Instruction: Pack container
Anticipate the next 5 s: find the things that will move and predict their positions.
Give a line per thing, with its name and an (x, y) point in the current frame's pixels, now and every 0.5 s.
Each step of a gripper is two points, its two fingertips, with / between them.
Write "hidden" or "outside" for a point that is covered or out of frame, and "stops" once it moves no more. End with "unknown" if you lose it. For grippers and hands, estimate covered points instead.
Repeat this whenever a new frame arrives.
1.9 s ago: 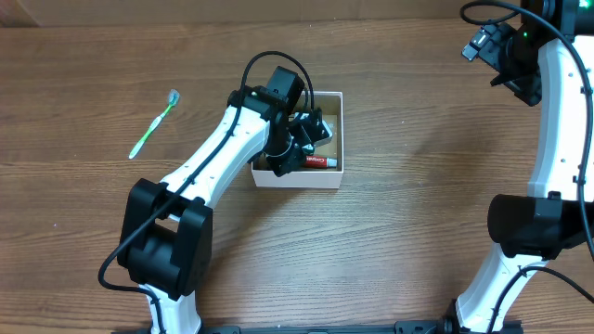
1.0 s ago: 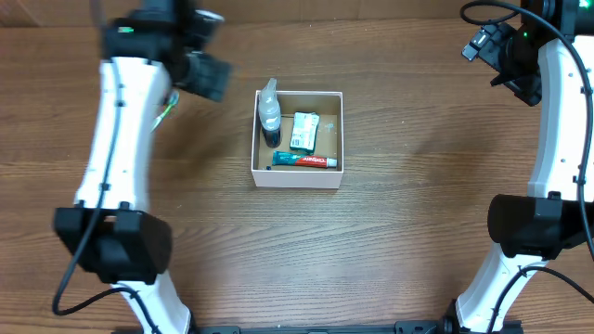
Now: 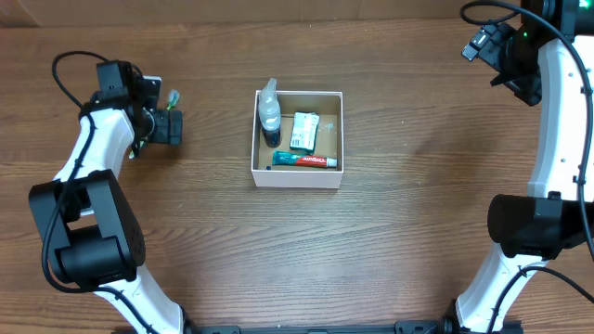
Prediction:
green toothbrush: (154, 124) (162, 129) (181, 137) (182, 138) (188, 136) (200, 119) (244, 108) (283, 103) (301, 127) (299, 146) (298, 155)
robot's left gripper: (138, 128)/(180, 130) (142, 127)/(183, 130) (153, 133)/(192, 136) (173, 141)/(186, 141) (191, 147)/(192, 147) (191, 110)/(192, 110) (236, 88)/(236, 88) (282, 111)/(282, 111) (297, 131)/(297, 133) (298, 147)/(298, 148) (296, 143)/(304, 154)

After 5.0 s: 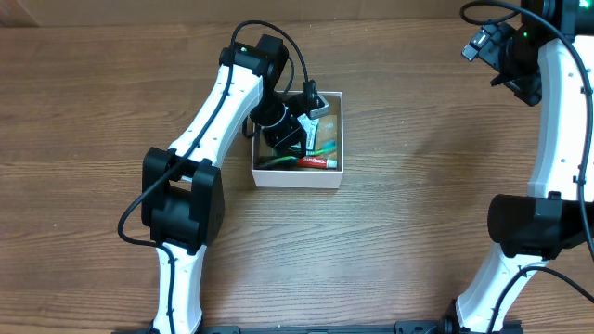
robot's left gripper: (296, 143)/(304, 154) (296, 146)/(305, 158) (277, 108)/(308, 132) (158, 86)/(212, 89) (121, 146)/(184, 141) (143, 202)/(196, 193) (177, 216)/(220, 208) (178, 216)/(222, 209) (176, 200)/(220, 195) (168, 193)/(212, 189) (156, 199)/(202, 193)

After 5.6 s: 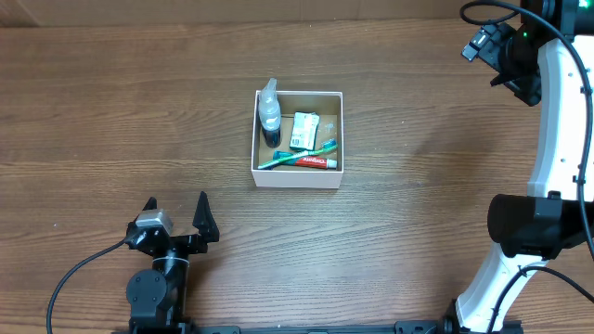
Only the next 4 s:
robot's right gripper: (473, 62)/(517, 93) (471, 61)/(516, 92) (474, 51)/(531, 84) (510, 105)/(553, 124) (443, 173)/(480, 176) (427, 185)/(467, 188) stops

